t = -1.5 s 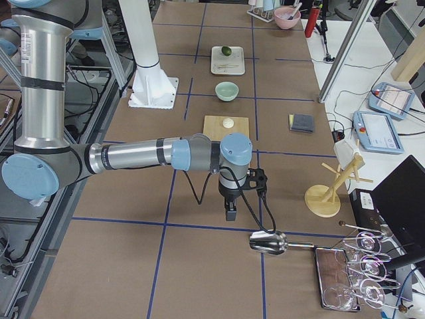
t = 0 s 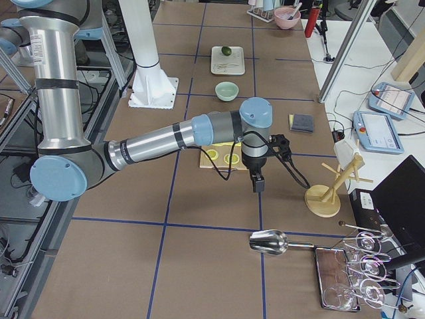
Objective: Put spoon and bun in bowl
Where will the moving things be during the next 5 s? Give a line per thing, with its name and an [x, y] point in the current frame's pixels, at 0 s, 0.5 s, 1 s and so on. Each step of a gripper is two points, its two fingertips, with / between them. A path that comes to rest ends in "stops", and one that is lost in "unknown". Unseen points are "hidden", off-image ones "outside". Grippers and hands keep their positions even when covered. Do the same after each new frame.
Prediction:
white spoon: [226, 66] [226, 66] [226, 66] [226, 66] [226, 66] [226, 66] [227, 66] [228, 65] [234, 67] [233, 75] [233, 82]
left gripper: outside outside outside [244, 50]/[244, 49] [238, 60]/[238, 58] [234, 66]/[234, 65] [233, 66]/[233, 65] [235, 65]/[235, 63] [240, 67]/[240, 66] [240, 63]/[240, 62] [240, 60]/[240, 58]

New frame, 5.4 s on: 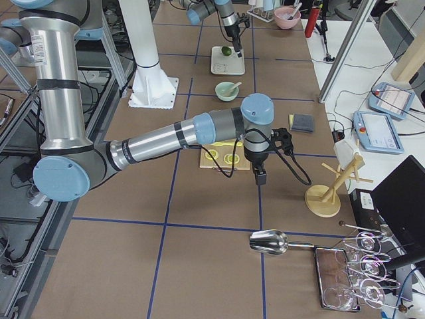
round white bun: hidden [228, 123] [228, 123] [228, 123] [228, 123] [228, 123] [228, 123] [228, 113] [227, 97] [226, 91] [226, 92]
left gripper: [240, 57]/[240, 55] [255, 17]/[255, 16] outside outside outside outside outside outside outside outside outside
right gripper: [261, 185]/[260, 181] [263, 164]/[262, 160] [255, 149]/[255, 145] [245, 135]/[247, 131] [237, 122]/[239, 119] [233, 124]/[235, 121] [229, 125]/[231, 122] [227, 115]/[228, 111] [225, 99]/[226, 95] [230, 92]/[230, 88] [242, 94]/[242, 91]

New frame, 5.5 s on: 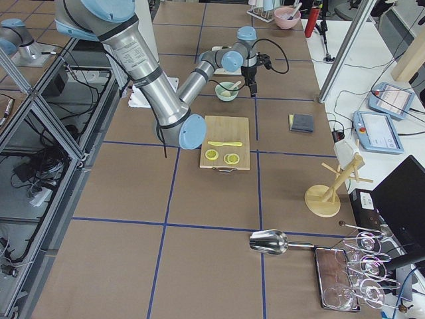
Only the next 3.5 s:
right gripper: [254, 97]/[254, 94] [268, 144]/[272, 140] [280, 188]/[287, 184] [272, 200]/[276, 196] [264, 212]/[264, 209] [261, 218]/[259, 214] stops

